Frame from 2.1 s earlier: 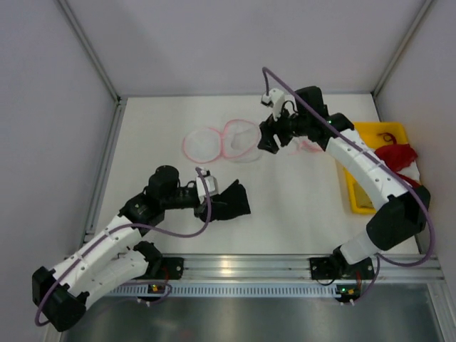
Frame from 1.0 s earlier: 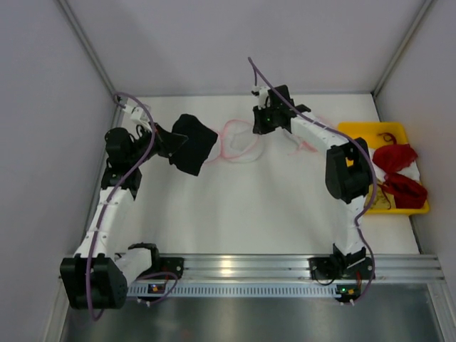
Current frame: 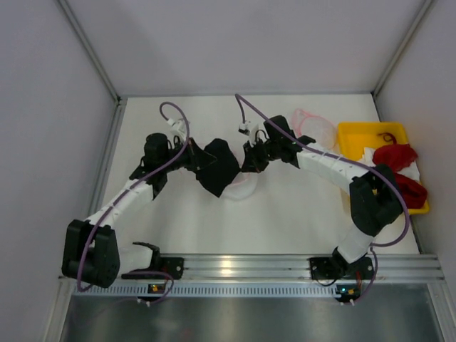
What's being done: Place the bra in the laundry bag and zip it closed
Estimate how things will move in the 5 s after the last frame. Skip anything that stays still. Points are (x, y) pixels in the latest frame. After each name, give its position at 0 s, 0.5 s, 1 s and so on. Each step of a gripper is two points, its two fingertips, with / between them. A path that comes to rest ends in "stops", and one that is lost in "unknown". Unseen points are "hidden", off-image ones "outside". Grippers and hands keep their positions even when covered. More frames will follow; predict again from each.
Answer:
black bra: (217, 167) (224, 165) (227, 160) (223, 172) (222, 180) hidden (215, 181) (212, 177) (214, 176) (216, 181) (216, 180)
white mesh laundry bag with pink trim: (220, 173) (219, 172) (221, 175) (218, 178) (211, 178) (209, 176) (208, 173) (206, 172) (206, 174) (207, 178) (207, 179)
robot's left gripper: (215, 158)/(216, 158) (222, 156)/(222, 156) (223, 149)/(224, 149) (219, 167)/(220, 167) (220, 174)/(221, 175) (236, 182)/(236, 183) (217, 168)/(218, 168) (218, 170)/(219, 170) (208, 167)/(230, 168) (220, 173)/(220, 173) (221, 186)/(221, 186)
robot's right gripper: (241, 170)/(241, 170) (245, 169)/(245, 169) (241, 169)/(241, 169) (244, 163)/(244, 163) (240, 162)/(240, 162) (244, 169)/(244, 169) (245, 176)/(245, 176) (232, 182)/(232, 182) (236, 177)/(236, 177) (238, 181)/(238, 181) (233, 174)/(233, 174)

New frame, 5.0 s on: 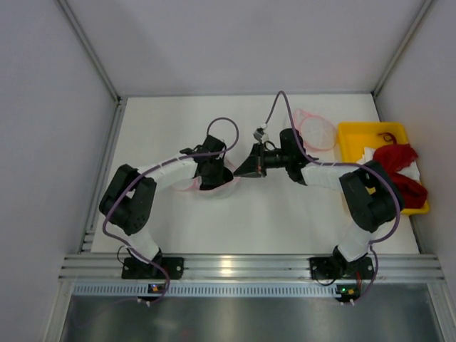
black bra: (216, 180) (220, 183) (222, 186) (222, 186) (223, 186) (225, 167) (222, 178) (227, 183) (231, 182) stops
white mesh laundry bag with pink trim: (207, 179) (210, 180) (210, 180) (211, 181) (209, 177) (209, 149) (213, 157) (224, 173) (234, 183) (237, 185) (236, 186)
robot's left gripper: (219, 185)/(221, 185) (185, 151)/(201, 153) (165, 172)/(176, 171) (173, 166)/(177, 165) (177, 164)/(177, 164) (163, 95)/(163, 95) (194, 118)/(194, 118) (224, 130)/(224, 130) (225, 179)/(226, 182) (207, 189)/(209, 204) (205, 189)/(214, 200)
robot's right gripper: (234, 174)/(234, 174) (238, 178)/(238, 178) (241, 184)/(241, 184) (242, 186)/(242, 186) (243, 184)/(243, 184) (247, 173)/(247, 173) (238, 182)/(239, 183) (263, 155)/(270, 158) (268, 141)/(276, 146) (251, 154)/(259, 155) (254, 179)/(263, 183)

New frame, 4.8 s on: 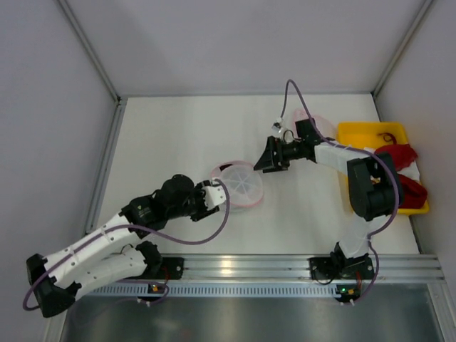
white mesh laundry bag with pink trim: (237, 186) (236, 187) (234, 186) (233, 186) (233, 183) (231, 182) (233, 182) (229, 180) (233, 183) (231, 187) (230, 188)
robot's left gripper: (210, 196)/(214, 207) (207, 191)/(220, 193) (217, 190)/(227, 188) (224, 188)/(224, 188) (223, 174)/(223, 174) (220, 167)/(220, 167) (220, 167)/(220, 167) (214, 158)/(214, 158) (204, 159)/(209, 158) (234, 154)/(236, 174) (266, 190)/(257, 206)
robot's right gripper: (254, 169)/(262, 171) (253, 175)/(258, 178) (249, 175)/(254, 179) (249, 175)/(256, 179) (249, 172)/(255, 174) (247, 171)/(253, 175) (245, 169)/(246, 175) (245, 172)/(245, 175) (246, 175)/(246, 175) (242, 179)/(242, 179) (242, 180)/(242, 180)

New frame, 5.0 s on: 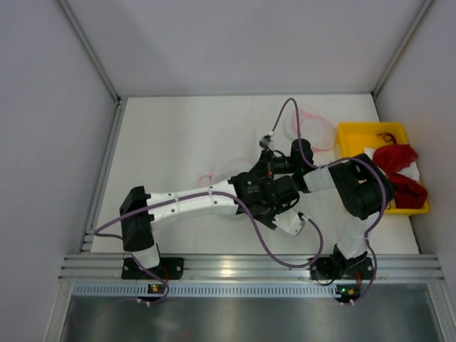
robot's left gripper: (266, 190)/(257, 206) (258, 190)/(248, 204) (254, 191)/(250, 198) (252, 199)/(252, 199) (248, 212)/(248, 212) (248, 203)/(248, 203) (250, 197)/(250, 197) (257, 193)/(257, 193) (254, 197)/(254, 197) (248, 206)/(248, 206) (250, 198)/(250, 198)
robot's right gripper: (242, 180)/(242, 180) (241, 180)/(241, 180) (241, 182)/(241, 182) (241, 182)/(241, 182) (241, 182)/(241, 182) (241, 175)/(248, 178) (252, 188)/(262, 192) (250, 185)/(254, 188) (248, 183)/(248, 183) (244, 176)/(244, 176) (245, 168)/(253, 170)

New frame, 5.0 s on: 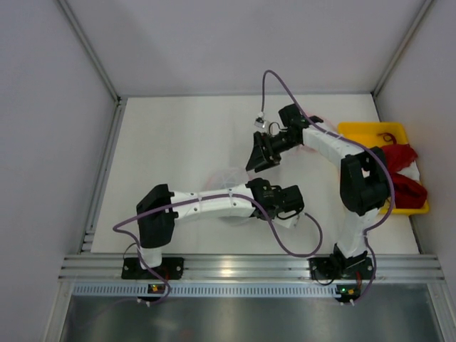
white mesh laundry bag with pink trim: (228, 196) (229, 195) (229, 197) (227, 199) (228, 199) (232, 205) stops
robot's left gripper: (250, 196)/(250, 196) (256, 193)/(256, 193) (256, 208)/(256, 208) (253, 211)/(253, 211) (256, 195)/(256, 195) (259, 191)/(259, 191) (262, 197)/(262, 197) (258, 207)/(258, 207) (256, 219)/(256, 219) (259, 211)/(259, 211) (259, 203)/(259, 203)
robot's right gripper: (247, 170)/(255, 171) (247, 185)/(247, 185) (243, 176)/(243, 176) (239, 170)/(244, 172) (247, 176)/(252, 176) (245, 185)/(247, 186) (244, 189)/(247, 189) (243, 190)/(243, 190) (240, 179)/(240, 179) (247, 175)/(254, 175) (251, 190)/(252, 190)

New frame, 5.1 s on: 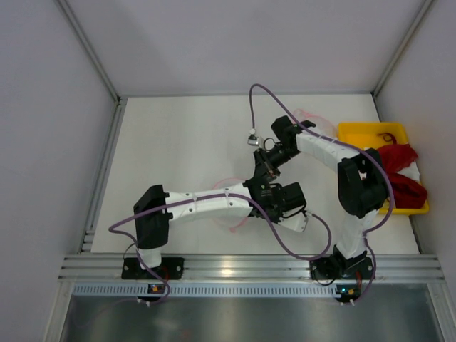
white mesh laundry bag with pink trim: (232, 204) (233, 202) (236, 200) (238, 199) (239, 198) (239, 197) (239, 195) (238, 191) (240, 191) (245, 192) (245, 192)
robot's left gripper: (259, 203)/(259, 203) (261, 217)/(261, 217) (259, 220)/(259, 220) (260, 212)/(260, 212) (261, 209)/(261, 209) (258, 213)/(258, 213) (254, 219)/(254, 219) (253, 218)/(250, 231) (249, 175)/(255, 195) (225, 174)/(241, 192) (226, 170)/(243, 185)
robot's right gripper: (251, 190)/(251, 190) (247, 177)/(247, 177) (244, 175)/(250, 176) (256, 183)/(268, 182) (258, 190)/(263, 192) (253, 189)/(253, 189) (252, 185)/(252, 185) (253, 183)/(253, 183) (253, 186)/(254, 186) (263, 169)/(275, 170) (274, 167)/(286, 167)

